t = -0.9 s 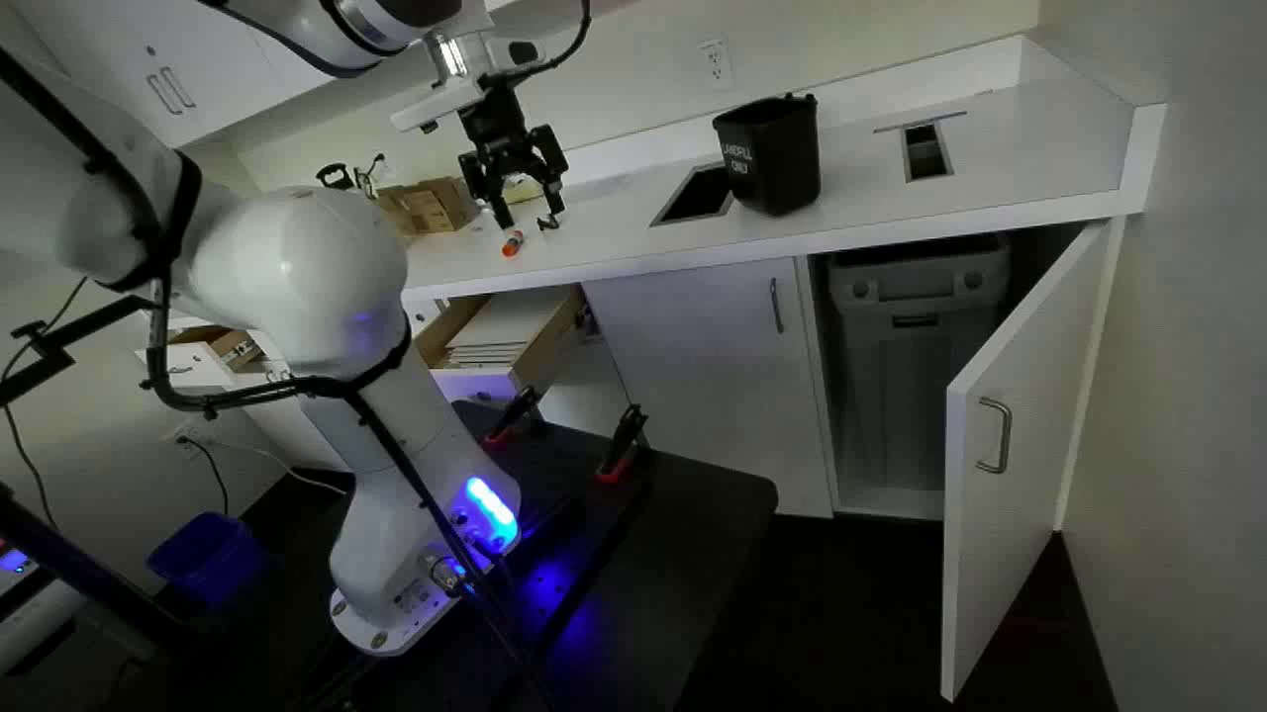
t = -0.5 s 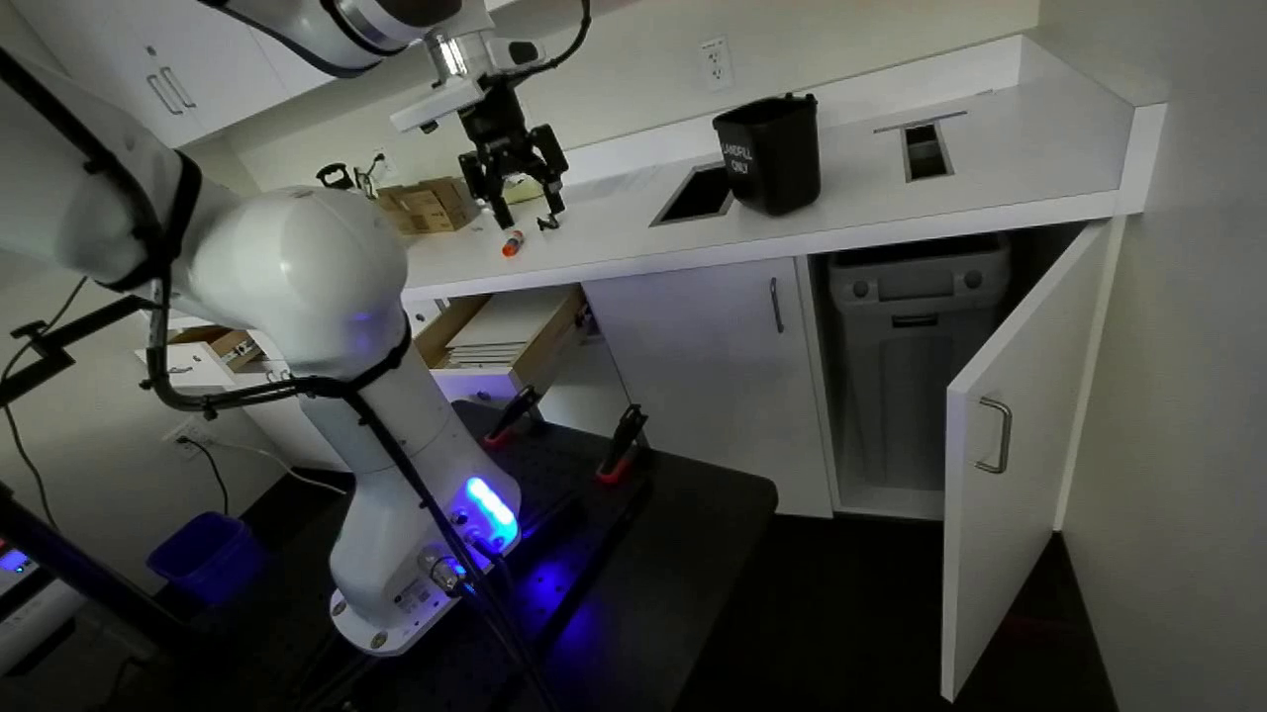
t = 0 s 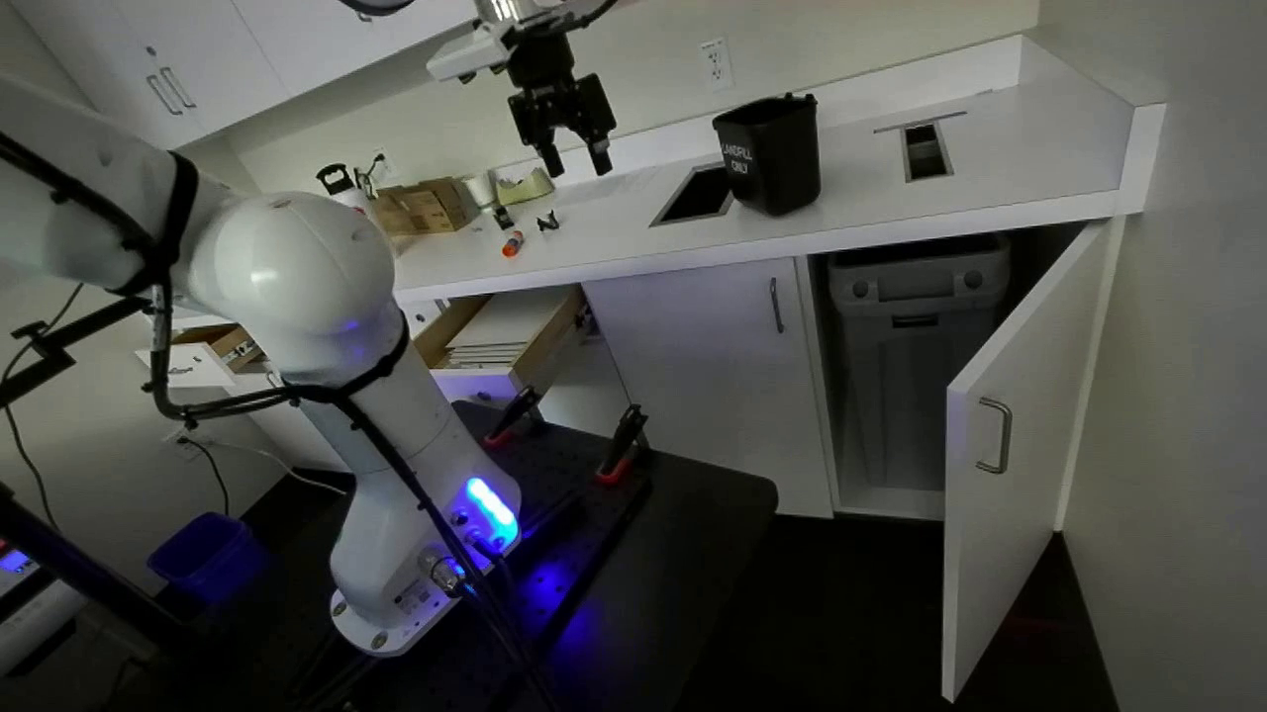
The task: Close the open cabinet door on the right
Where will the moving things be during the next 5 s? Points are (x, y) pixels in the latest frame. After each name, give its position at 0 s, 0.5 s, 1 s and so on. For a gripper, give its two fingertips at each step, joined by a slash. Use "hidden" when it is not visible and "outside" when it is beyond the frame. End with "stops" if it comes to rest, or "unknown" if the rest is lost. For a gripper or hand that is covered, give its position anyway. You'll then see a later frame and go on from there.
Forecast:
gripper: (603, 172)/(559, 176) (716, 155)/(673, 139) (732, 158)/(689, 141) (800, 142)/(769, 108) (939, 200)/(928, 144) (1027, 296)/(1049, 241) (1056, 333)/(1070, 318) (1041, 333)/(1042, 333) (1028, 349)/(1029, 349) (1008, 357)/(1008, 357) (982, 355)/(982, 355)

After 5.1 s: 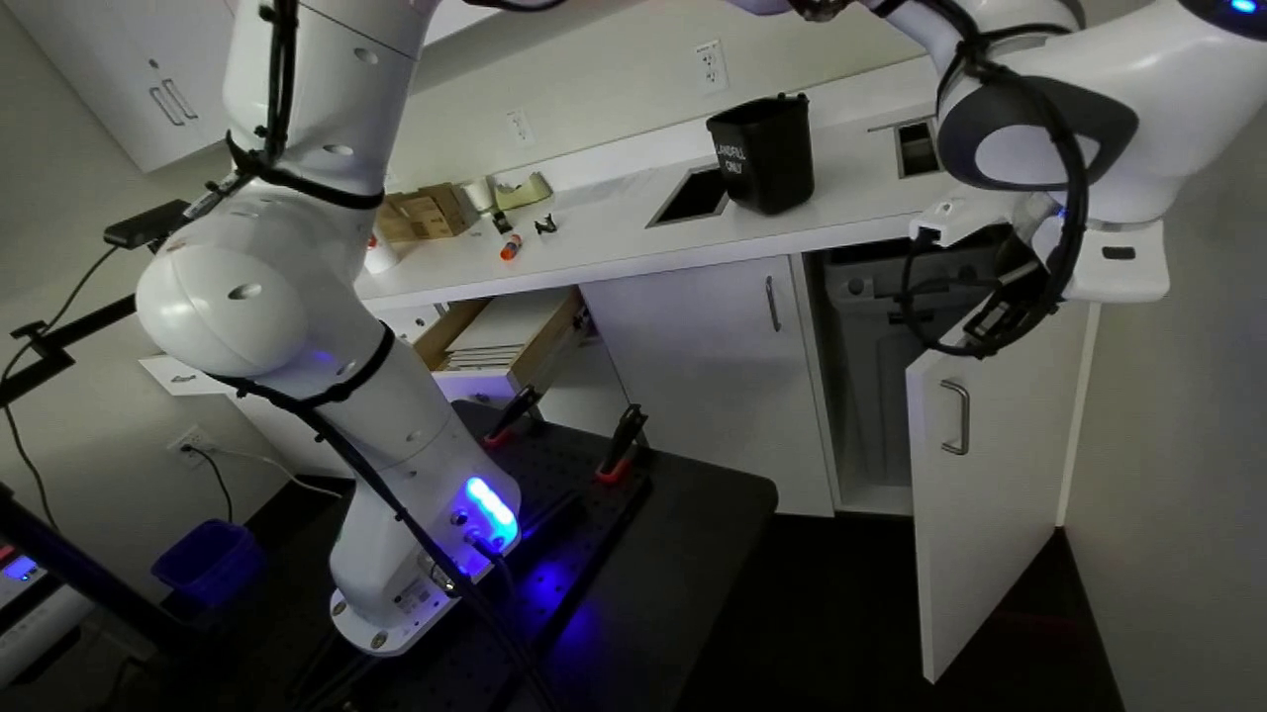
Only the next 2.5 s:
white cabinet door with metal handle: (998, 447) (977, 430) (963, 408) (954, 389) stops
gripper: (978, 354)/(978, 354) (944, 343)/(945, 343) (905, 311)/(905, 311) (878, 288)/(878, 288) (864, 287)/(864, 286) (854, 257)/(854, 257)

